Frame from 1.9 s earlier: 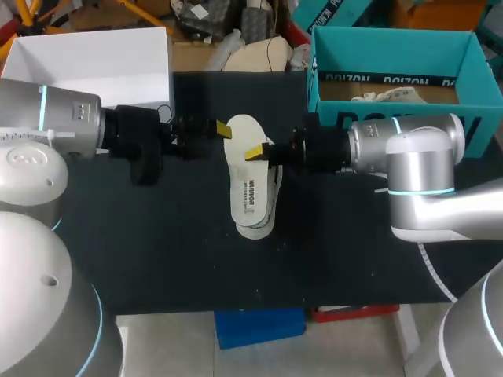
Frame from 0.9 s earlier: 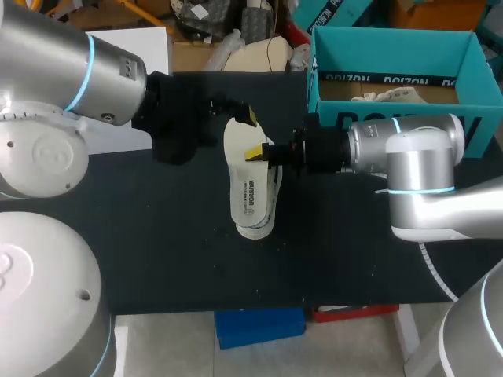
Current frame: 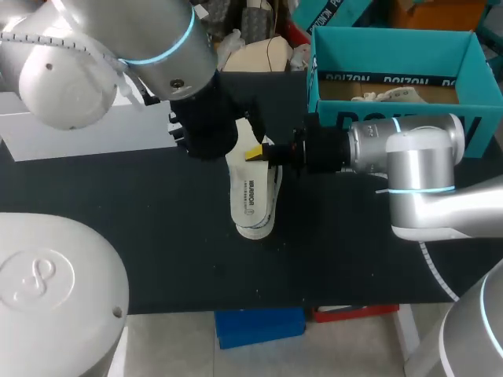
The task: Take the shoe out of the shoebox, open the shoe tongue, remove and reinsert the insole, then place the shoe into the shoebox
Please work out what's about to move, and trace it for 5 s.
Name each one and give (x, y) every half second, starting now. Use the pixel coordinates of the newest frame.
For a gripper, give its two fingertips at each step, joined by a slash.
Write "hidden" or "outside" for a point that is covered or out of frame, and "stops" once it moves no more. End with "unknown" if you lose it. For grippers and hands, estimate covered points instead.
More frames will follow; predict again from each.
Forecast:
robot's left gripper: (263, 141)/(217, 157) (269, 164)/(221, 172) (278, 172)/(230, 176) (273, 148)/(226, 152) (270, 118)/(225, 123) (266, 100)/(224, 105) (266, 97)/(223, 102) (268, 125)/(223, 129) (270, 165)/(223, 167) (274, 174)/(227, 178) (253, 174)/(212, 181)

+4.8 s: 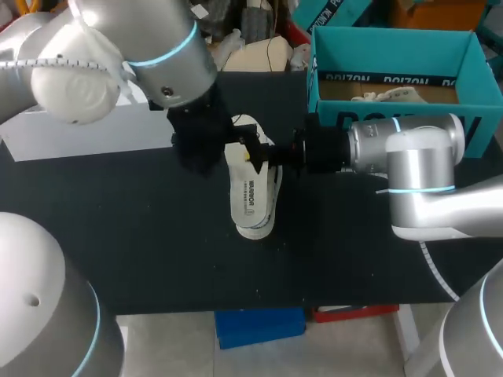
white Warrior insole: (247, 169) (247, 169) (247, 169) (247, 169) (247, 169) (247, 169) (247, 169) (248, 169) (251, 173) (250, 184) (249, 195)
robot's left gripper: (263, 173)/(218, 179) (246, 174)/(209, 184) (245, 177)/(217, 193) (234, 173)/(222, 194) (231, 172)/(231, 194) (238, 177)/(240, 190) (246, 176)/(246, 184) (249, 174)/(250, 179) (255, 178)/(255, 179) (254, 187)/(254, 188) (252, 206)/(251, 207)
robot's right gripper: (244, 157)/(244, 159) (244, 157)/(244, 159) (244, 157)/(244, 159) (244, 157)/(244, 159) (244, 157)/(244, 159) (244, 157)/(244, 159) (244, 157)/(244, 159) (244, 157)/(244, 159) (247, 151)/(248, 158) (266, 152)/(273, 171) (294, 164)/(307, 183)

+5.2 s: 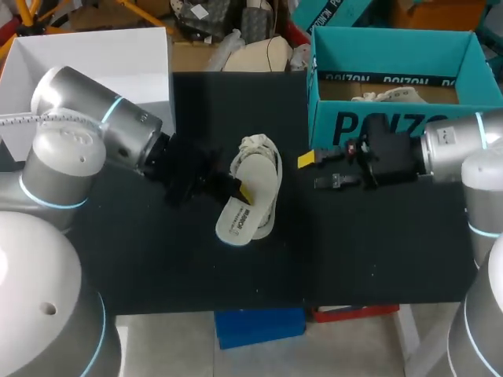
white Warrior insole: (248, 200) (248, 208) (244, 221) (243, 220) (247, 212) (251, 203) (251, 203) (251, 203) (252, 201) (253, 195) (254, 191)
robot's left gripper: (251, 203)/(250, 205) (249, 212)/(247, 214) (249, 225)/(247, 227) (238, 230)/(236, 231) (245, 226)/(243, 227) (254, 210)/(253, 211) (256, 205)/(254, 207) (257, 203)/(244, 214) (250, 214)/(238, 224) (241, 218)/(240, 220) (248, 204)/(247, 205)
robot's right gripper: (298, 165)/(312, 184) (310, 170)/(329, 192) (336, 195)/(357, 217) (345, 198)/(367, 221) stops

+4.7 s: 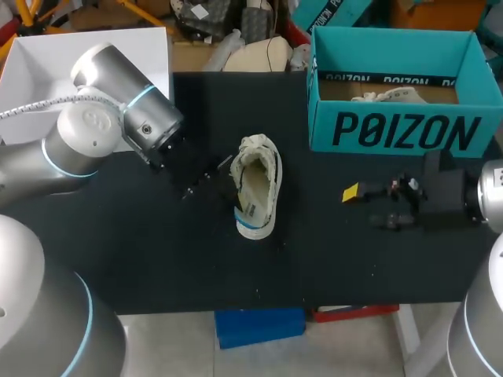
robot's left gripper: (244, 212)/(242, 214) (250, 199)/(249, 200) (251, 198)/(249, 199) (252, 206)/(251, 207) (265, 196)/(249, 204) (258, 189)/(249, 193) (244, 203)/(244, 203) (248, 216)/(248, 216) (259, 216)/(259, 216) (265, 175)/(265, 175) (252, 144)/(252, 144)

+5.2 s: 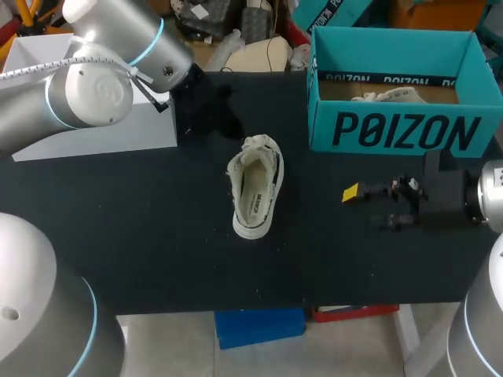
robot's left gripper: (248, 138)/(248, 138) (255, 144)/(255, 144) (261, 167)/(261, 167) (262, 177)/(262, 177) (242, 153)/(241, 155) (223, 143)/(208, 170) (200, 134)/(192, 168) (181, 144)/(173, 179) (181, 143)/(174, 178) (160, 137)/(155, 169) (159, 138)/(154, 170)

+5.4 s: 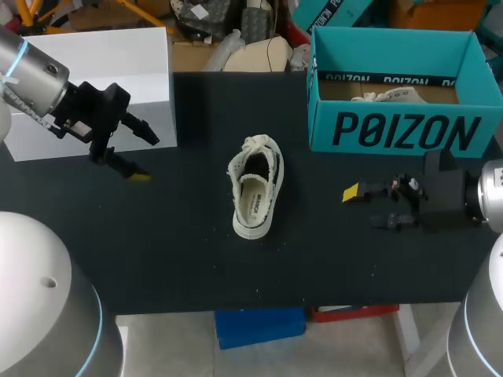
robot's right gripper: (345, 198)/(367, 220) (344, 199)/(369, 220) (323, 178)/(358, 194) (291, 163)/(330, 172) (272, 166)/(313, 169) (264, 163)/(306, 160) (264, 166)/(288, 163) (267, 174)/(287, 173) (271, 182)/(288, 181) (270, 190)/(285, 190) (277, 190)/(279, 190)

